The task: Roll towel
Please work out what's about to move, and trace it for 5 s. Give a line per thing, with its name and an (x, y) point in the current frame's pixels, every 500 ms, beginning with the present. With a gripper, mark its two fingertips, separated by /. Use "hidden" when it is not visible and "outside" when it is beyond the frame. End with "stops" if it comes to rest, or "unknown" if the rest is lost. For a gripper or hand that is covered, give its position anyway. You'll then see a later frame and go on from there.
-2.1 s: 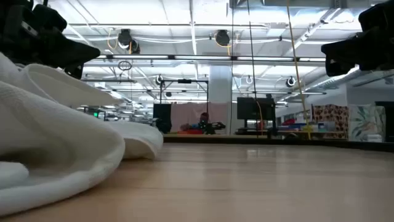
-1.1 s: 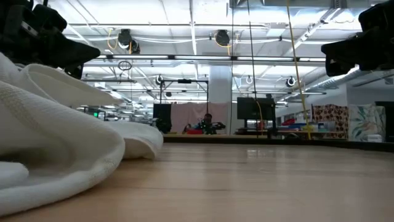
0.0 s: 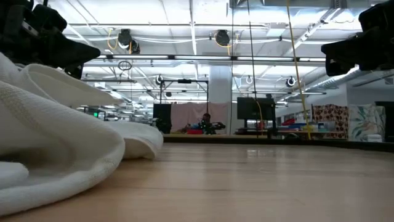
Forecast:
white checked towel: (55, 137) (55, 137) (55, 137) (55, 137) (55, 137) (57, 136) (88, 130) (127, 123) (142, 123) (198, 115) (249, 101)
robot's left gripper: (101, 49)/(99, 48) (100, 15)/(99, 13) outside (120, 0)/outside (113, 68)/(92, 50) (104, 107)/(77, 93) (161, 39)/(160, 38) outside (178, 4)/(178, 3) (175, 5)/(175, 4) (169, 4)/(169, 4)
robot's right gripper: (323, 48)/(323, 48) (322, 47)/(322, 47) (322, 46)/(322, 46) (322, 25)/(322, 25) (309, 50)/(309, 50) (306, 40)/(306, 40) (292, 25)/(292, 25) (296, 60)/(289, 67) (236, 105)/(231, 108) (218, 87)/(218, 87) outside

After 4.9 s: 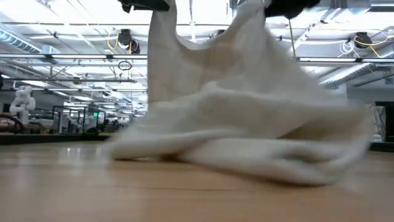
white checked towel: (243, 108) (271, 74) (240, 79) (233, 107) (231, 120) (217, 120) (214, 121) (221, 124) (232, 132) (240, 139) (237, 146)
robot's left gripper: (169, 5)/(169, 5) outside outside (192, 7)/(192, 6) (206, 28)/(205, 26) (155, 5)/(153, 3) (158, 17)/(156, 15) (185, 41)/(175, 29) (171, 80)/(150, 63) (177, 93)/(165, 82) (205, 64)/(209, 62)
robot's right gripper: (261, 12)/(260, 12) outside (326, 16)/(326, 17) outside (313, 61)/(314, 68) (240, 102)/(249, 105) (240, 150)/(249, 150) (252, 122)/(252, 122) (238, 144)/(250, 145) (249, 147)/(249, 147) (264, 116)/(264, 116)

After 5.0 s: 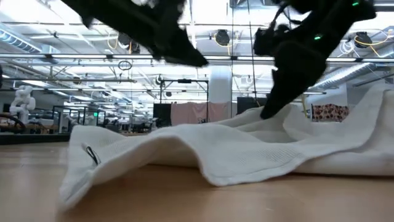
white checked towel: (237, 146) (231, 151) (218, 155) (205, 159) (193, 157) (183, 144) (155, 130) (145, 129) (155, 138) (164, 145) (165, 145)
robot's left gripper: (205, 64)/(209, 62) (231, 107)/(234, 95) (233, 112)/(234, 101) (246, 97)/(248, 86) (241, 111)/(244, 104) (196, 144)/(197, 145) (125, 83)/(125, 82) (148, 60)/(151, 55) (177, 117)/(185, 114) (180, 130)/(187, 131) (182, 135)/(186, 136)
robot's right gripper: (264, 116)/(264, 116) (276, 124)/(276, 123) (300, 120)/(297, 119) (309, 79)/(309, 85) (291, 123)/(293, 122) (277, 58)/(277, 58) (264, 28)/(264, 28) (279, 55)/(279, 55) (281, 55)/(281, 55) (282, 60)/(282, 60) (280, 63)/(280, 63)

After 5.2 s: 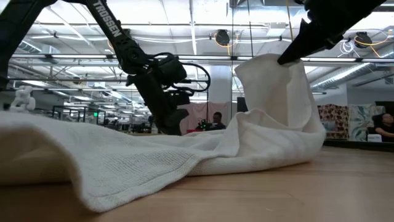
white checked towel: (166, 146) (169, 145) (170, 145) (171, 145) (171, 146) (171, 146) (171, 146) (172, 146) (173, 146) (167, 145) (147, 139)
robot's left gripper: (180, 139)/(181, 139) (181, 129)/(181, 129) (179, 136)/(180, 135) (180, 136)/(180, 136) (178, 137)/(179, 137) (176, 136)/(176, 136) (175, 134)/(175, 134) (176, 137)/(179, 138) (176, 134)/(192, 134) (185, 139)/(187, 140) (181, 49)/(182, 49)
robot's right gripper: (280, 61)/(280, 61) (282, 57)/(282, 57) (283, 58)/(283, 58) (283, 59)/(283, 59) (284, 60)/(284, 60) (284, 60)/(284, 60) (284, 60)/(284, 60) (284, 60)/(284, 60) (286, 61)/(286, 61) (284, 60)/(284, 60) (278, 33)/(278, 33)

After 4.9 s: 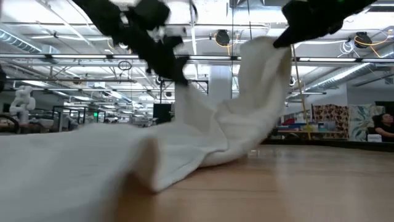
white checked towel: (139, 145) (179, 114) (178, 123) (172, 133) (157, 143) (156, 144) (155, 144) (162, 146) (199, 148) (241, 152) (251, 154)
robot's left gripper: (187, 77)/(187, 77) (152, 25)/(153, 25) (143, 64)/(143, 64) (152, 67)/(153, 67) (153, 88)/(153, 89) (156, 88)/(156, 88) (158, 88)/(159, 88) (157, 91)/(158, 91) (153, 84)/(154, 84) (161, 81)/(162, 81) (152, 103)/(156, 98)
robot's right gripper: (276, 43)/(277, 43) (274, 27)/(274, 27) (258, 48)/(259, 48) (256, 76)/(257, 76) (260, 84)/(266, 85) (229, 115)/(238, 120) (215, 138)/(223, 140) (233, 136)/(233, 136) (300, 112)/(300, 112) (318, 114)/(320, 112) (333, 106)/(337, 105)

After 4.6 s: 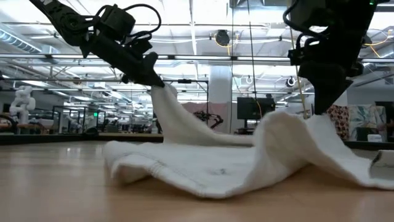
white checked towel: (249, 153) (251, 154) (253, 155) (255, 155) (257, 155) (259, 154) (260, 154) (261, 147) (259, 117) (259, 119) (265, 123)
robot's left gripper: (163, 82)/(165, 82) (150, 104)/(152, 98) (115, 117)/(109, 114) (145, 141)/(144, 143) (207, 86)/(208, 85) (134, 126)/(119, 122) (118, 103)/(99, 98) (135, 95)/(123, 90) (164, 84)/(173, 70) (198, 102)/(213, 104) (197, 80)/(203, 79)
robot's right gripper: (318, 113)/(322, 111) (337, 102)/(341, 103) (371, 65)/(361, 76) (384, 140)/(373, 140) (367, 141)/(358, 143) (324, 94)/(314, 103) (227, 124)/(225, 118) (222, 126)/(222, 125) (242, 49)/(242, 49) (237, 51)/(238, 51) (243, 63)/(243, 63)

